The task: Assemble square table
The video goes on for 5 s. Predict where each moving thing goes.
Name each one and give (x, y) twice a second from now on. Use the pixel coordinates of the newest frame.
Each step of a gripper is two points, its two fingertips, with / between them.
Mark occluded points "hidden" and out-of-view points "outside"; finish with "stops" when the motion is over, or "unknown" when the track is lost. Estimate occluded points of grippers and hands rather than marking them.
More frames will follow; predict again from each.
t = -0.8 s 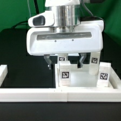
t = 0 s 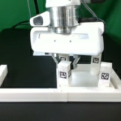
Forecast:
white table leg: (65, 74) (70, 74) (70, 74) (69, 74) (70, 74) (71, 74) (72, 74) (71, 74) (71, 73) (71, 73) (71, 74)
white square tabletop with attached legs: (87, 76) (91, 76) stops
gripper: (62, 68)/(71, 69) (73, 67)/(77, 71) (74, 67)/(77, 70) (67, 68)/(87, 70) (61, 71)/(84, 69) (62, 73)/(84, 69) (67, 71)/(77, 71) (67, 71)/(76, 72) (72, 69)/(76, 72) (69, 68)/(79, 73) (64, 68)/(85, 71)

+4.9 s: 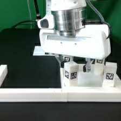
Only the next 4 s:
gripper: (65, 68)/(85, 71) (62, 70)/(85, 68) (67, 71)/(81, 69) (66, 70)/(77, 70) (66, 67)/(72, 70) (67, 67)/(70, 71) (70, 67)/(67, 72) (71, 67)/(66, 72) (74, 53)/(67, 61)

